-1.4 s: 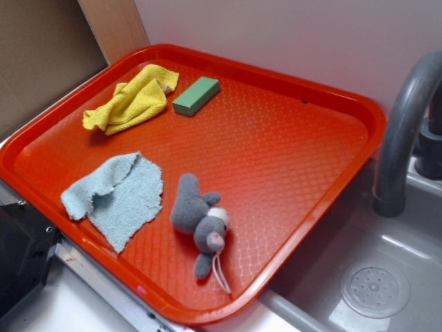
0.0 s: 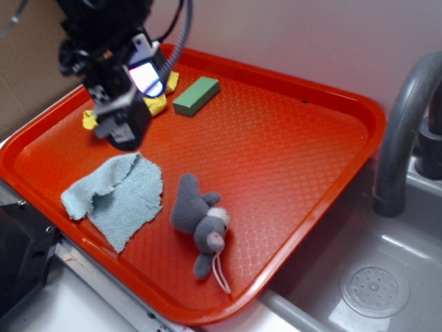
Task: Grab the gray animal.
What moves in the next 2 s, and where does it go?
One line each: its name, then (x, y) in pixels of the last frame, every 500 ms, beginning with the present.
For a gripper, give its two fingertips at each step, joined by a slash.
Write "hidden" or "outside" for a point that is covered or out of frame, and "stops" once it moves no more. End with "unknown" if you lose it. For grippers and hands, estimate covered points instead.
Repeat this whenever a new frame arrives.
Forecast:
gray plush animal: (200, 221) (200, 221) (200, 221) (192, 197) (183, 172)
robot's right gripper: (175, 91)/(159, 130) (204, 145)/(192, 190) (216, 193)/(200, 240) (221, 220)/(209, 258) (205, 201)/(200, 233)

